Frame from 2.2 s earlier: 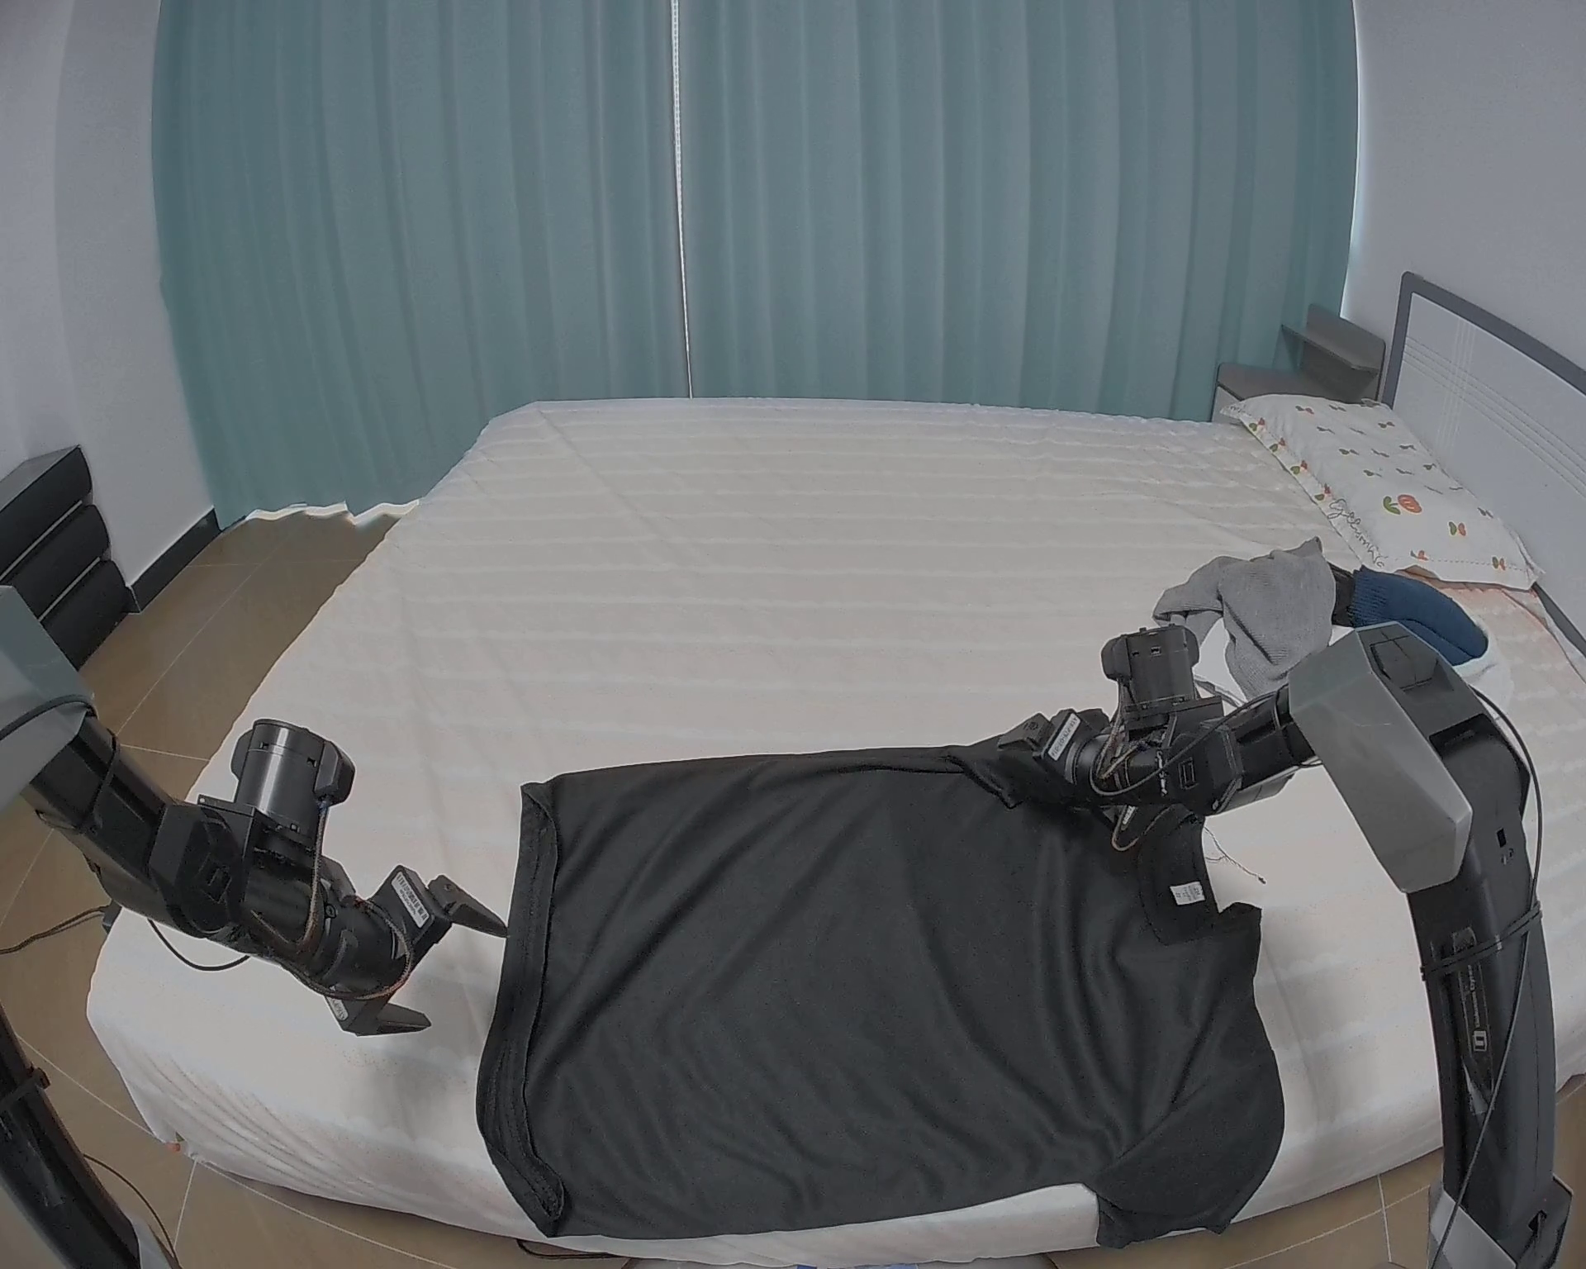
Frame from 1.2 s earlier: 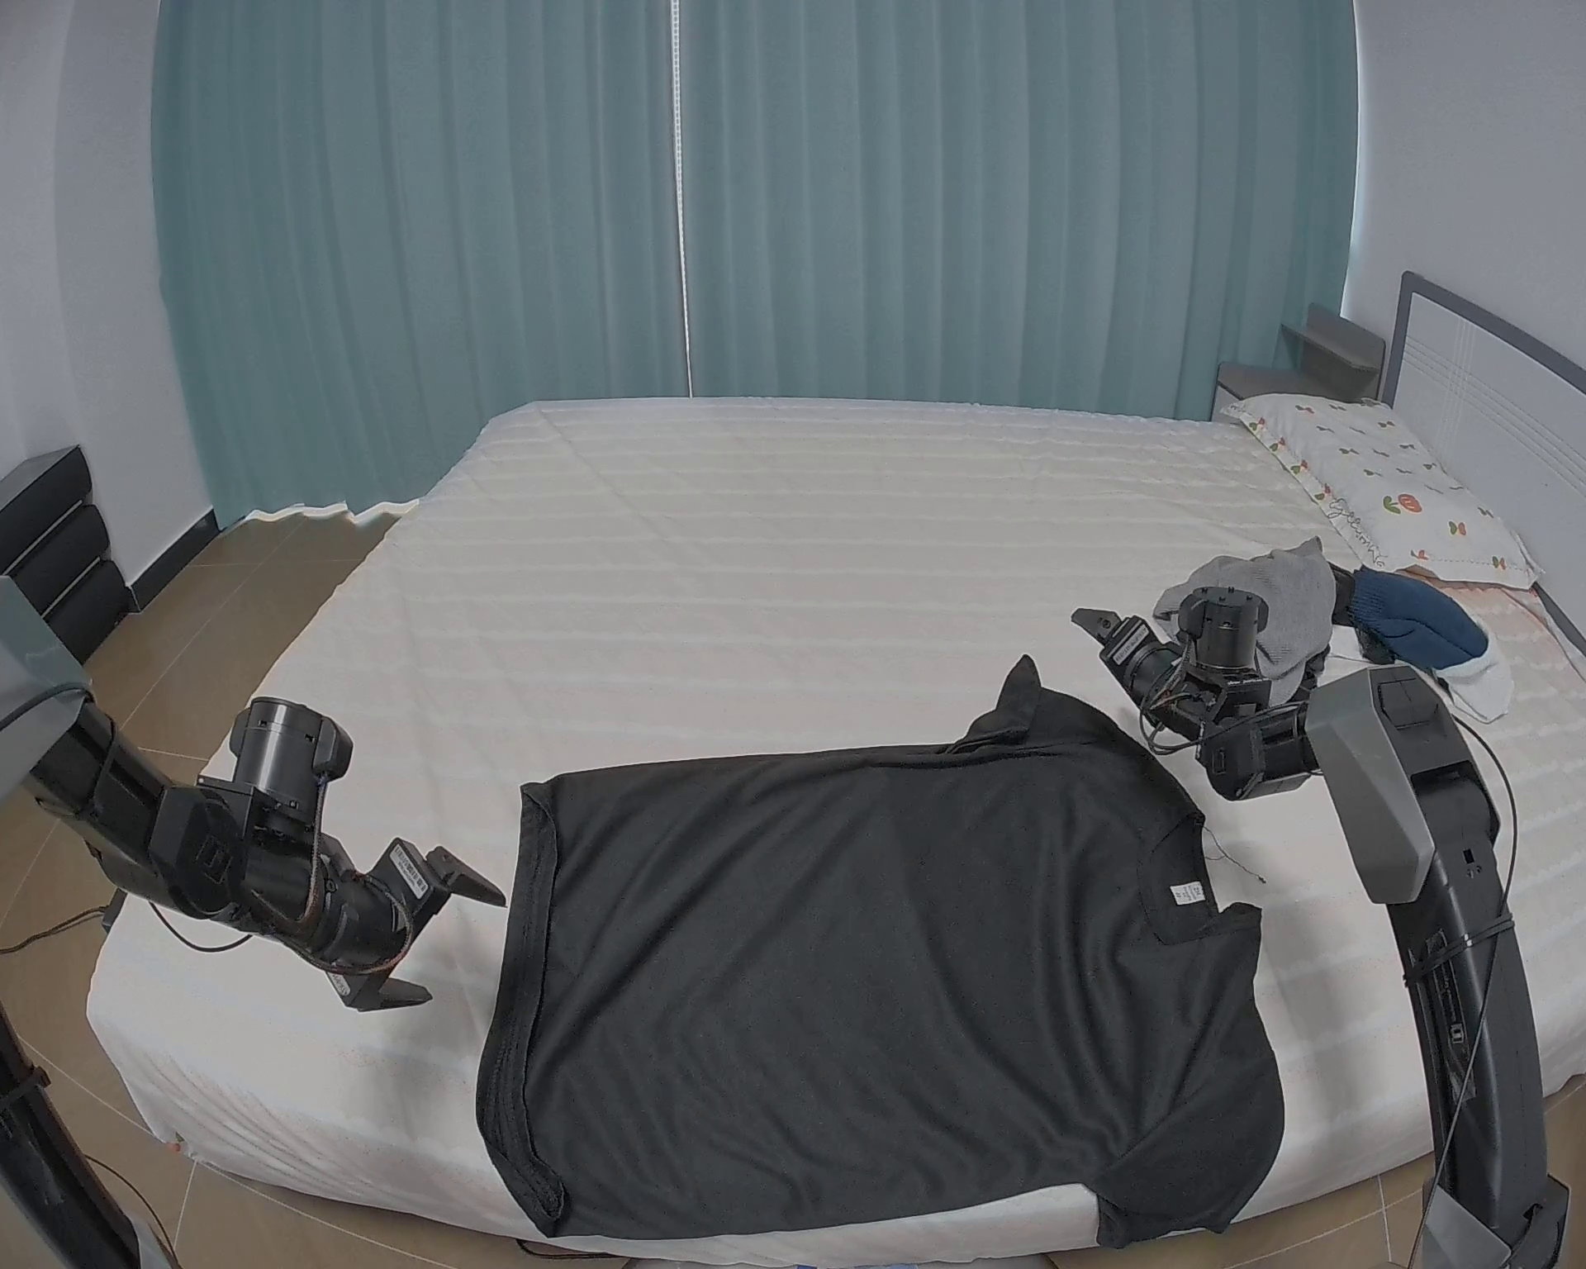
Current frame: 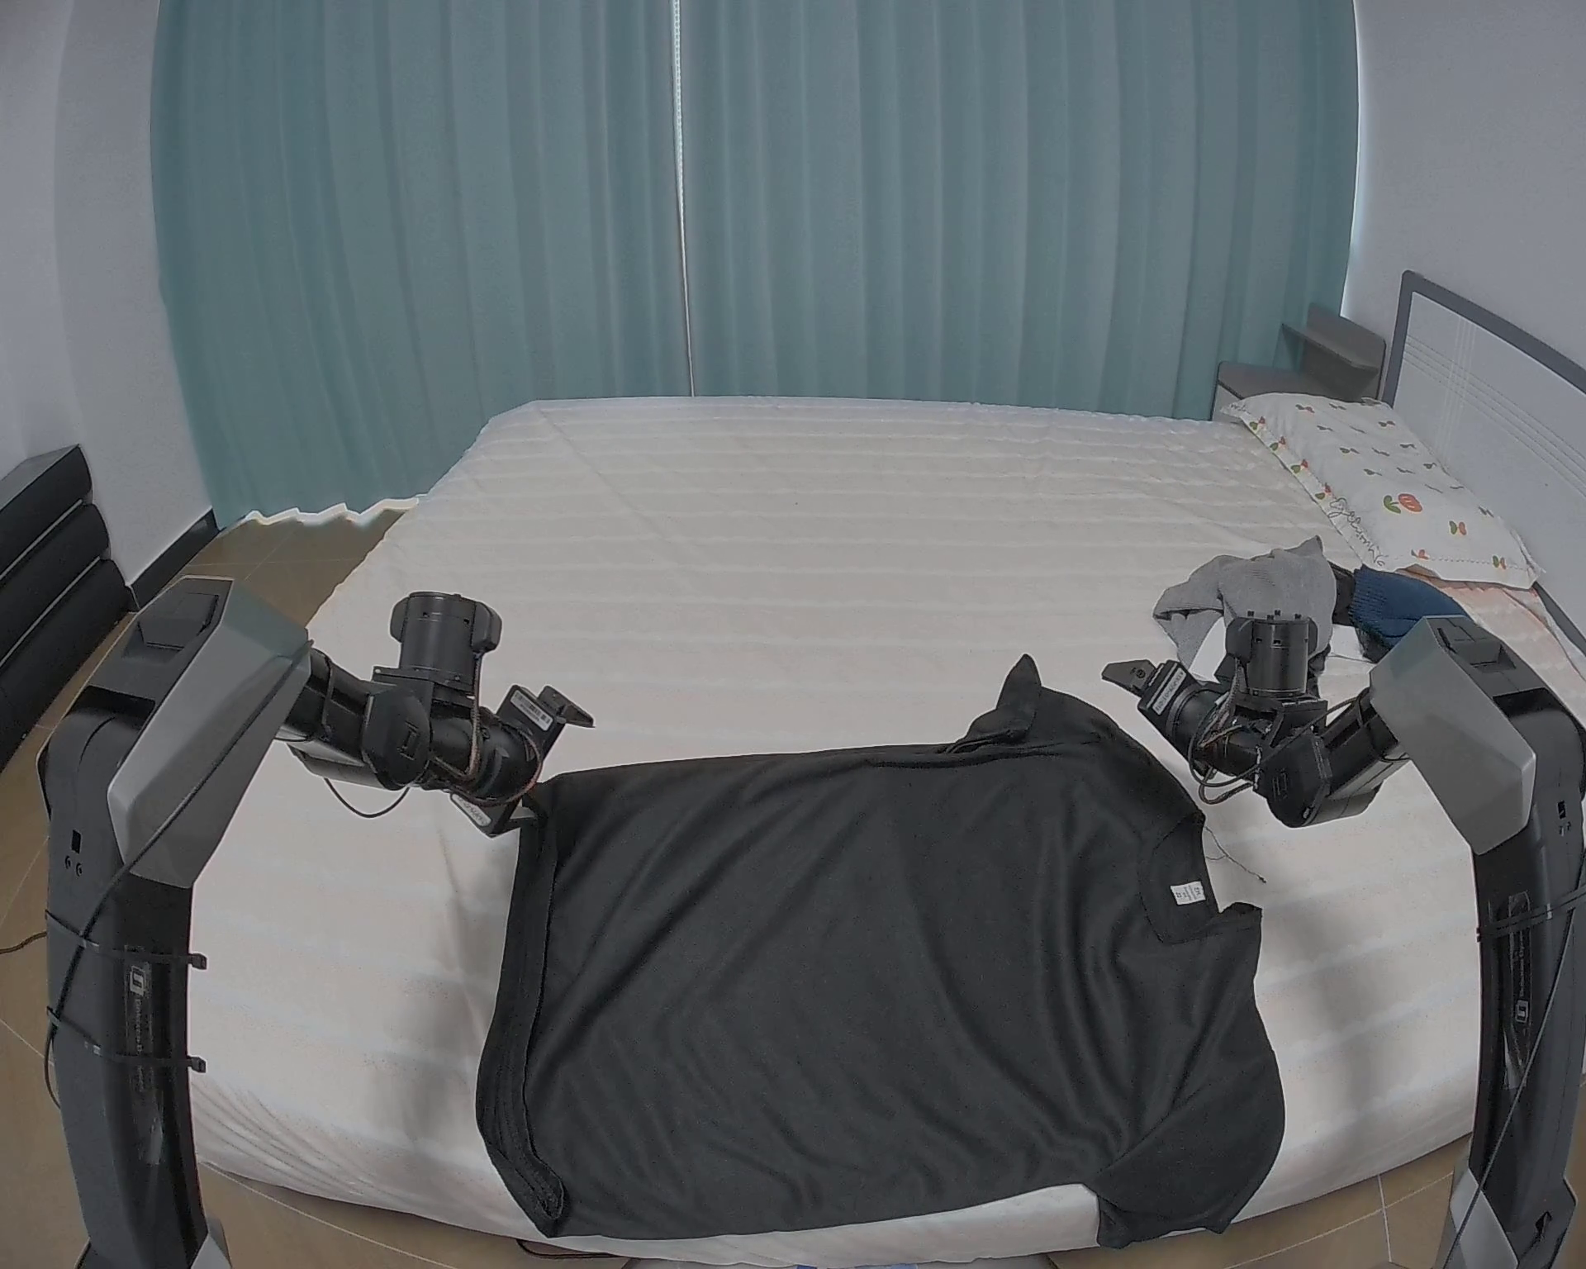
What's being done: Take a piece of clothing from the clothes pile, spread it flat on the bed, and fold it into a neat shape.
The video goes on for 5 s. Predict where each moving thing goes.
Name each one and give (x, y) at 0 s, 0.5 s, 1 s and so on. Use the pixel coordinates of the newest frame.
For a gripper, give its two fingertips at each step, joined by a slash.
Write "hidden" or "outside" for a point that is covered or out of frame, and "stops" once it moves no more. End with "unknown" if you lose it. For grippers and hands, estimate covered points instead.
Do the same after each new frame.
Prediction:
black T-shirt: (885, 984) (885, 984) (885, 984) (885, 984) (885, 984) (882, 981) (877, 972) (878, 955) (879, 939) stops
robot's left gripper: (539, 814)/(593, 726) (575, 830)/(637, 747) (476, 815)/(539, 741) (485, 799)/(546, 725) (528, 792)/(550, 765) (519, 752)/(522, 748) (506, 711)/(509, 706) (505, 717)/(508, 713) (503, 693)/(506, 688) (502, 689)/(505, 685) (508, 728)/(522, 711)
robot's right gripper: (1113, 663)/(1168, 722) (1108, 663)/(1163, 721) (1115, 667)/(1170, 726) (1118, 672)/(1173, 731) (1126, 681)/(1180, 739) (1119, 690)/(1177, 744) (1101, 700)/(1165, 739) (1116, 727)/(1133, 737) (1150, 665)/(1153, 667) (1171, 637)/(1175, 639) (1151, 659)/(1174, 677)

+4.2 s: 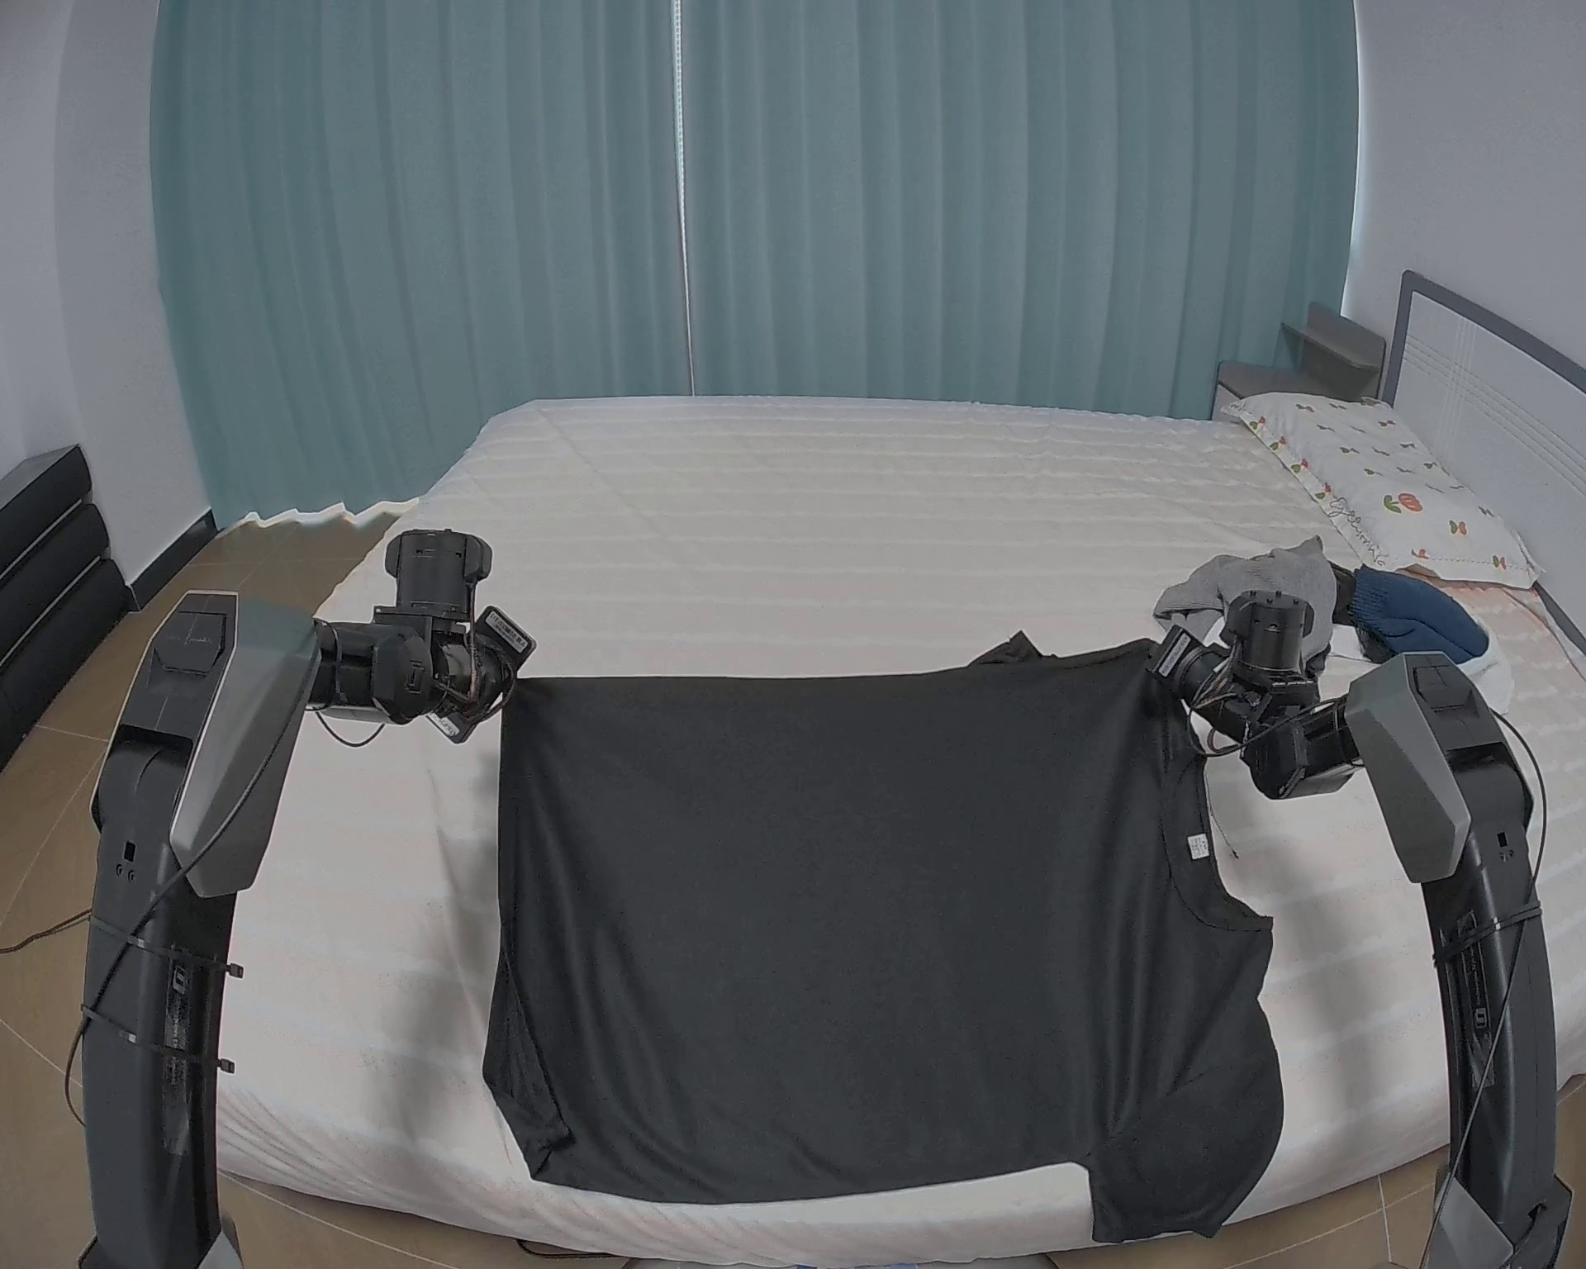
black T-shirt: (880, 932) (885, 937) (891, 941) (895, 944) (895, 944) (895, 932) (893, 915) (874, 903) (827, 911) stops
robot's left gripper: (500, 677)/(503, 673) (508, 705)/(511, 701) (488, 759)/(541, 693) (469, 796)/(531, 718) (441, 907)/(512, 815) (450, 1029)/(511, 925) (453, 1051)/(508, 943) (464, 1056)/(522, 949) (458, 1030)/(521, 925) (478, 1004)/(547, 913) (482, 1036)/(555, 955)
robot's right gripper: (1169, 635)/(1172, 637) (1166, 648)/(1169, 650) (1133, 655)/(1189, 699) (1157, 688)/(1217, 738) (1201, 775)/(1261, 837) (1235, 877)/(1291, 942) (1220, 900)/(1279, 962) (1205, 915)/(1266, 975) (1194, 928)/(1257, 986) stops

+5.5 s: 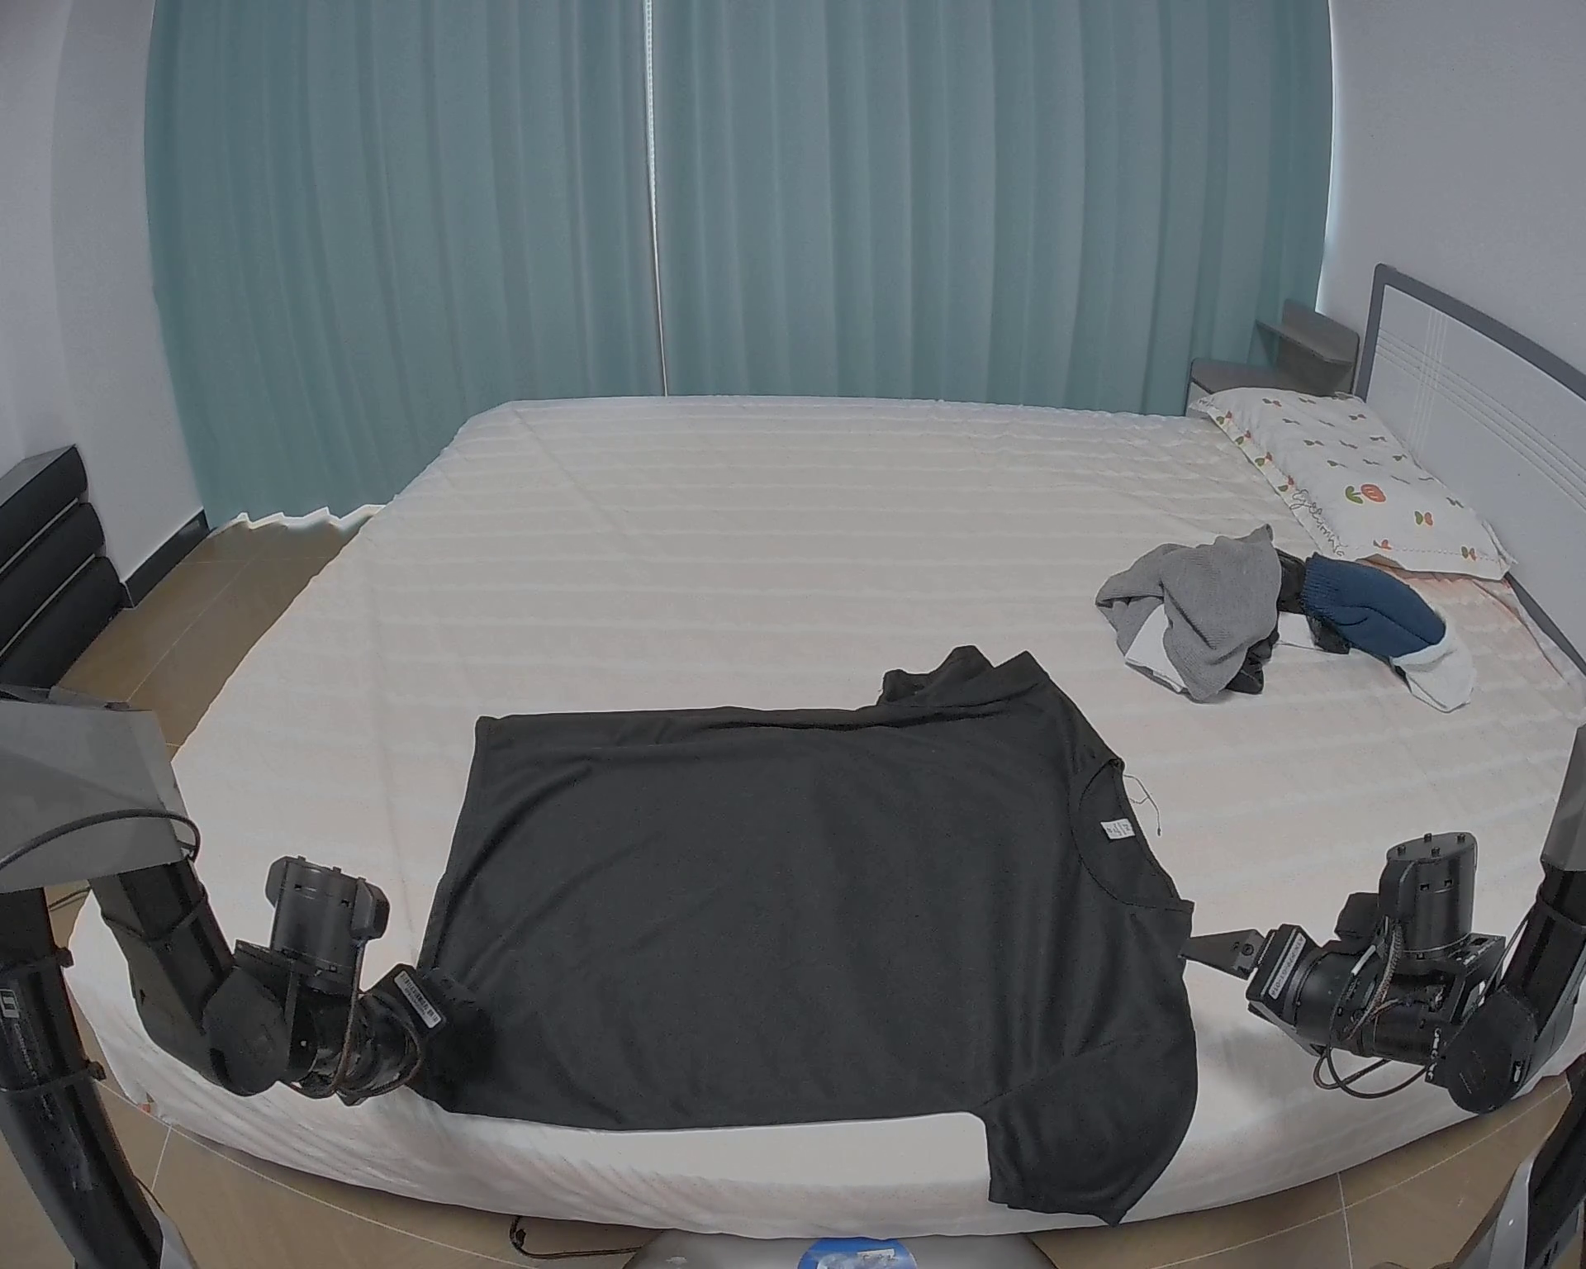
robot's left gripper: (385, 1070)/(464, 1003) (383, 1082)/(458, 1011) (416, 1071)/(420, 1068) (384, 1073)/(389, 1069) (387, 1067)/(391, 1063) (386, 1069)/(390, 1065) (385, 1072)/(389, 1068) (388, 1070)/(392, 1067) (388, 1071)/(392, 1067) (387, 1095)/(391, 1092) (380, 1116)/(401, 1102)
robot's right gripper: (1191, 937)/(1255, 994) (1193, 943)/(1257, 999) (1194, 980)/(1262, 1027) (1172, 1038)/(1246, 1070) (1155, 1041)/(1205, 1059) (1192, 1084)/(1196, 1085) (1163, 1067)/(1218, 1079) (1135, 1056)/(1186, 1063) (1171, 1086)/(1175, 1086) (1213, 1117)/(1217, 1117) (1200, 1107)/(1233, 1108)

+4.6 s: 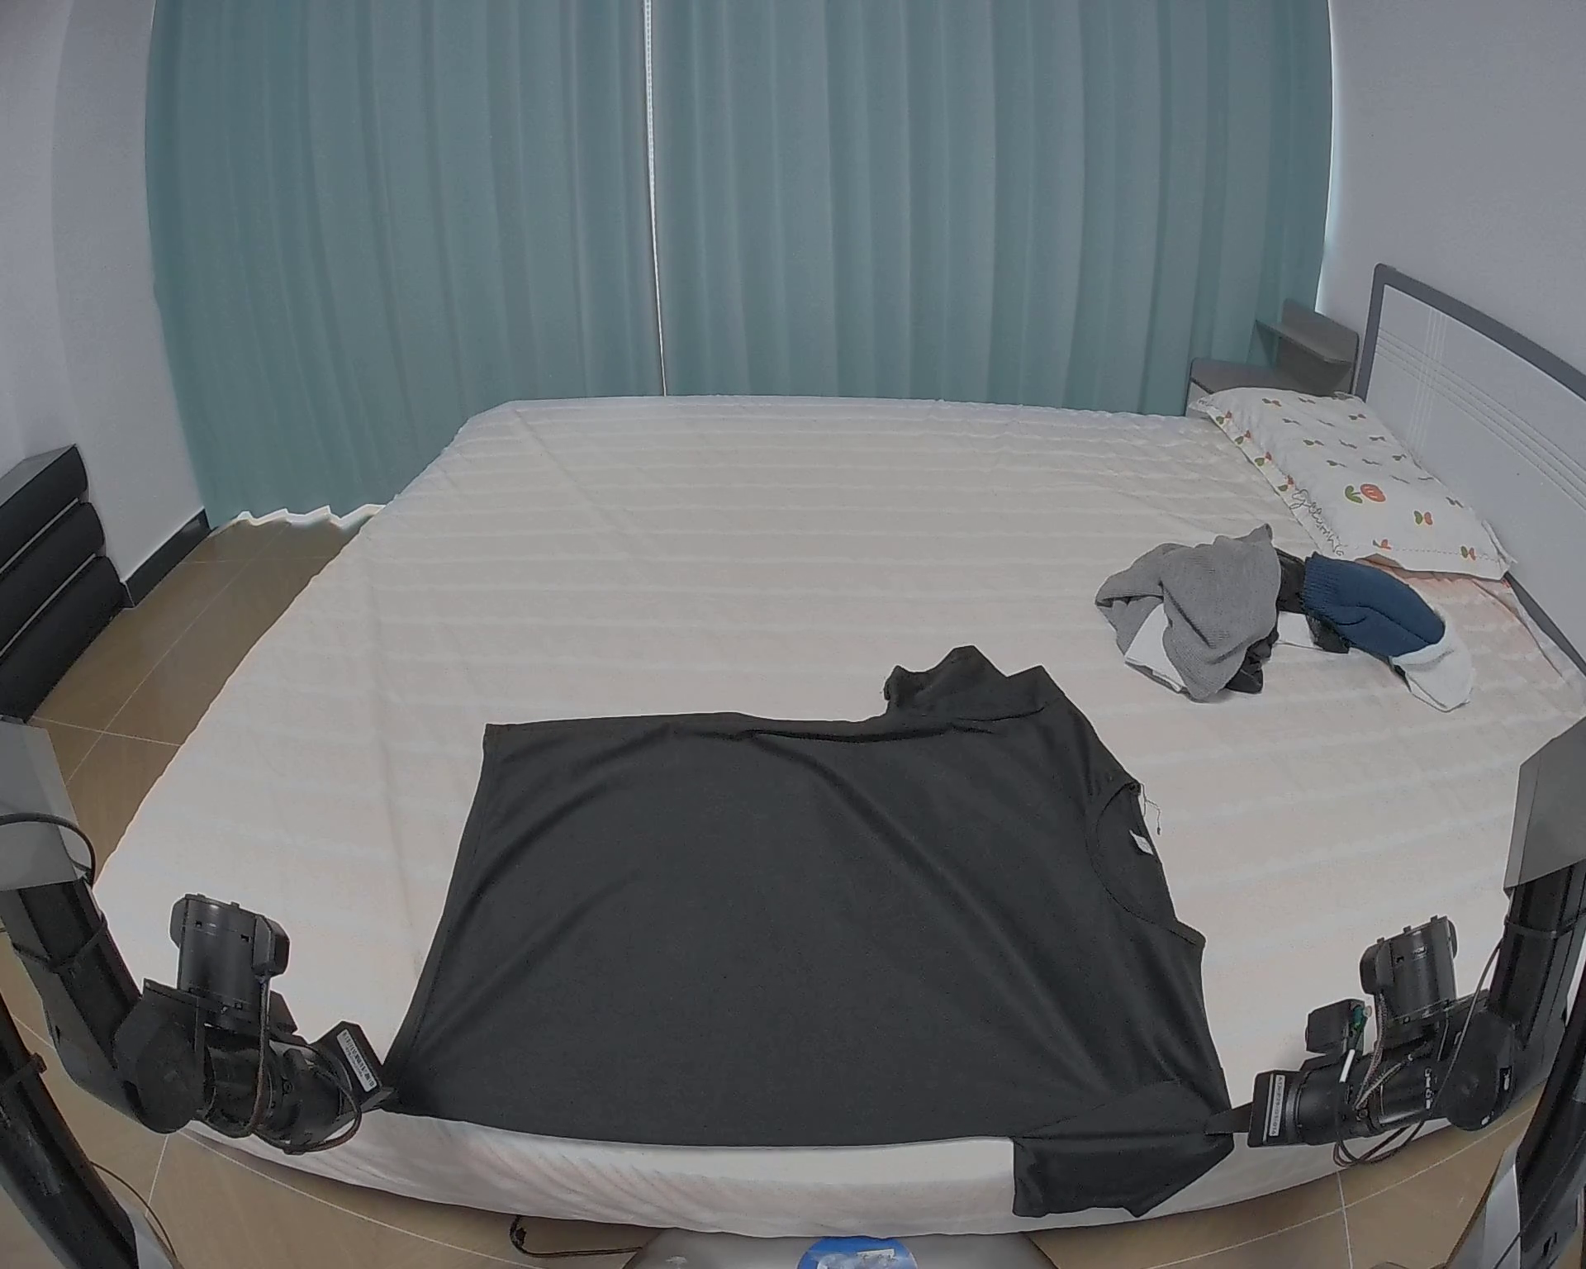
black T-shirt: (823, 927) (820, 929) (817, 931) (838, 937) (868, 952) (870, 984) stops
robot's left gripper: (387, 1101)/(391, 1098) (365, 1124)/(419, 1089) (343, 1104)/(421, 1045) (335, 1086)/(405, 1019) (340, 1077)/(406, 1005) (363, 982)/(419, 892) (433, 841)/(487, 752) (498, 778)/(552, 700) (499, 790)/(552, 719) (517, 754)/(520, 750) (508, 739)/(511, 735)
robot's right gripper: (1214, 1115)/(1219, 1115) (1185, 1100)/(1247, 1103) (1191, 1050)/(1261, 1069) (1194, 1045)/(1263, 1064) (1194, 1045)/(1263, 1064) (1194, 1022)/(1260, 1049) (1195, 1009)/(1258, 1040) stops

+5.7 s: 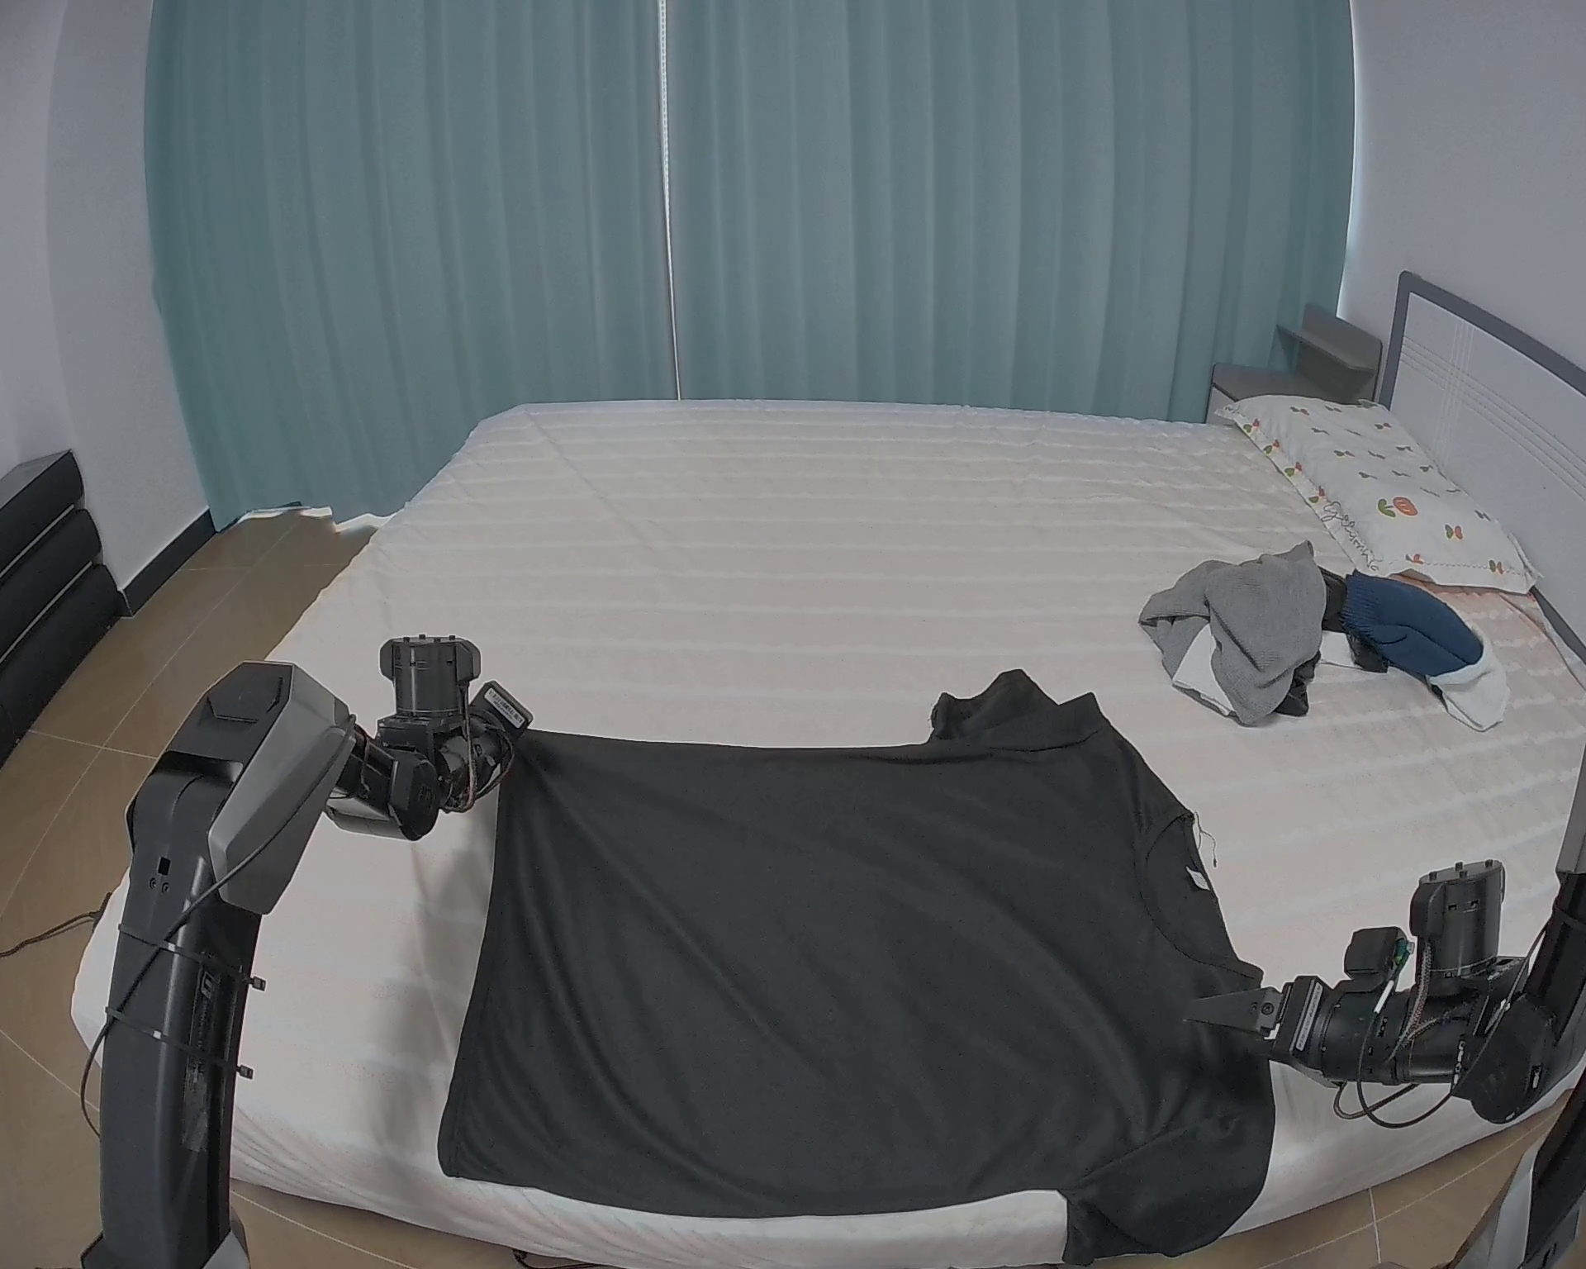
black T-shirt: (867, 972) (867, 974) (867, 974) (866, 946) (864, 922) (862, 902) stops
robot's left gripper: (502, 729)/(505, 725) (499, 751)/(512, 734) (474, 800)/(524, 718) (443, 931)/(495, 833) (423, 1023)/(490, 952) (431, 1037)/(506, 985) (444, 1054)/(530, 1016) (485, 1055)/(525, 1040) (479, 1048)/(484, 1046) (465, 1033)/(470, 1030) (466, 1030)/(470, 1027)

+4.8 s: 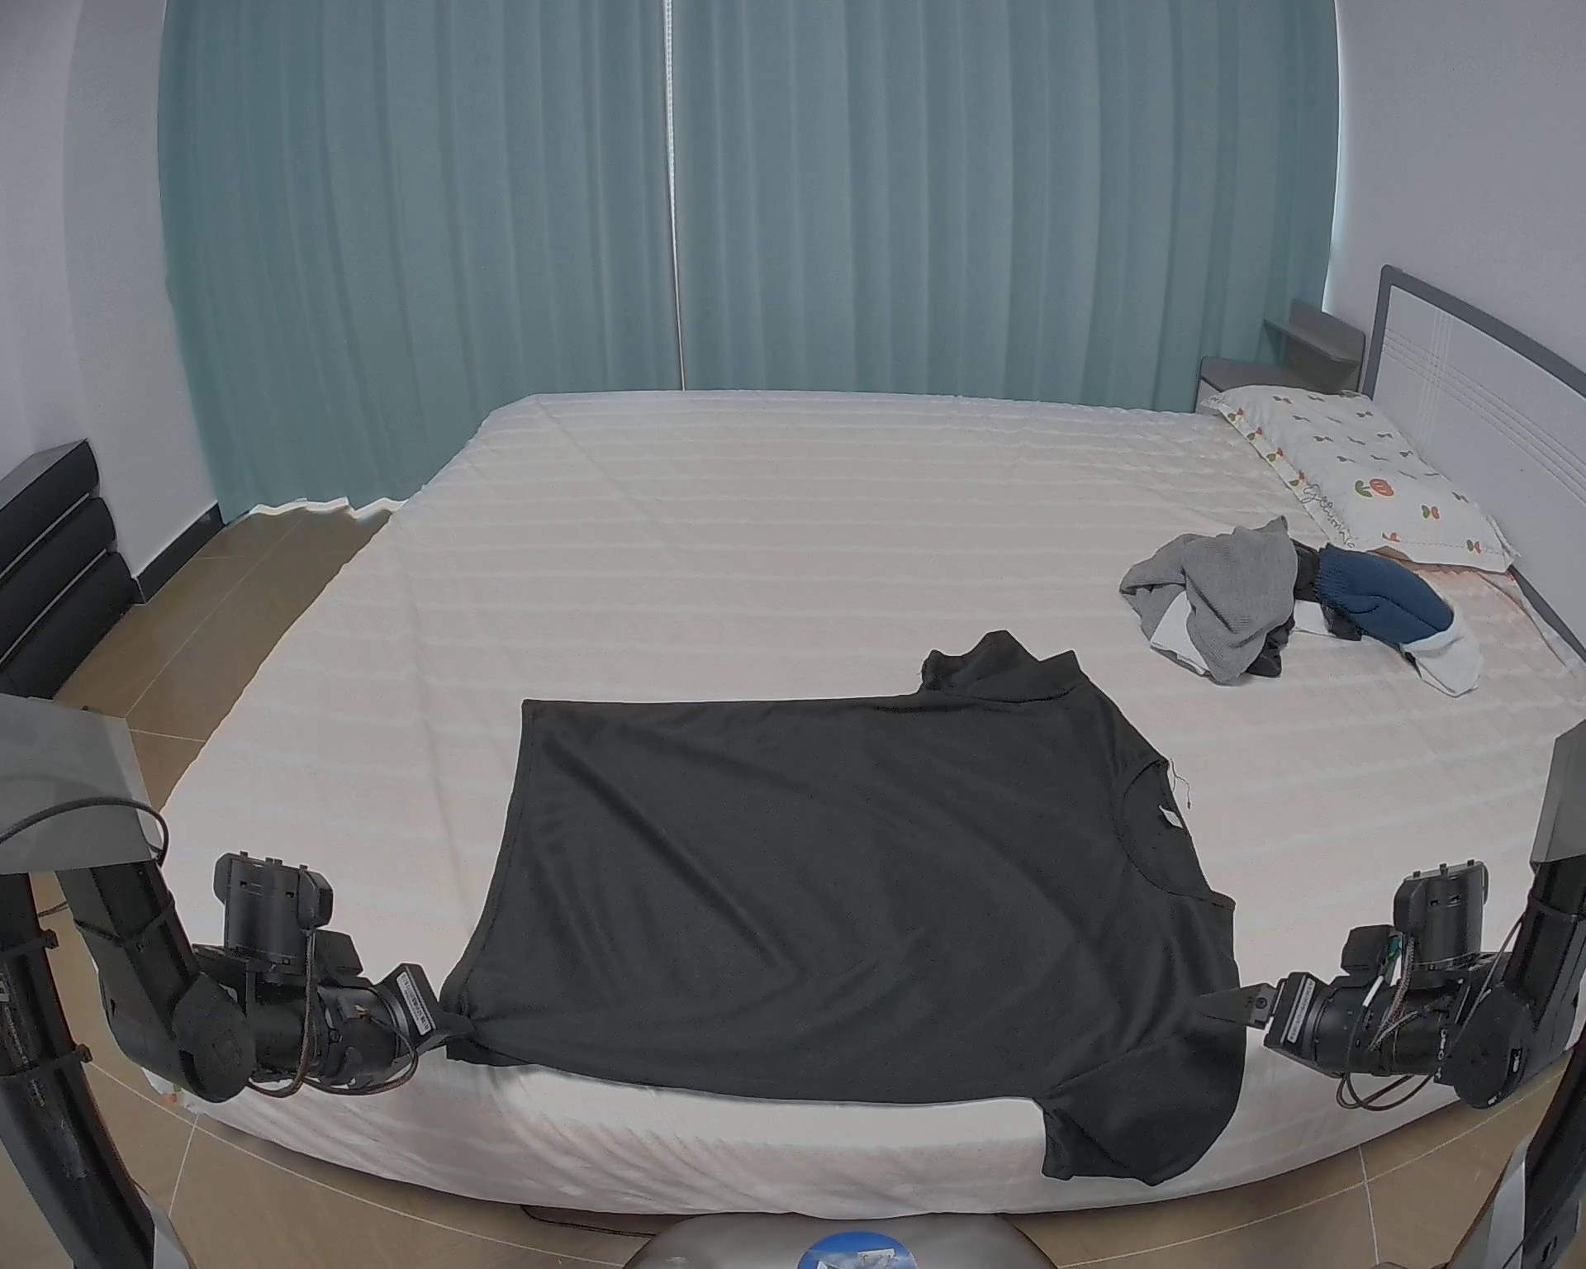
robot's left gripper: (465, 1031)/(469, 1028) (466, 1031)/(470, 1028) (467, 1033)/(471, 1029) (468, 1033)/(472, 1030) (469, 1034)/(473, 1031) (469, 1035)/(473, 1031) (469, 1034)/(473, 1031) (469, 1034)/(473, 1031) (467, 1035)/(471, 1032) (451, 1064)/(456, 1061) (444, 1105)/(450, 1103)
robot's right gripper: (1201, 999)/(1268, 1032) (1185, 997)/(1247, 1027) (1212, 974)/(1216, 977) (1201, 925)/(1206, 927) (1178, 903)/(1243, 938) (1192, 1020)/(1255, 1024) (1168, 1041)/(1229, 1039) (1202, 1053)/(1207, 1053) (1219, 1080)/(1222, 1080) (1249, 1116)/(1252, 1116) (1280, 1121)/(1284, 1121)

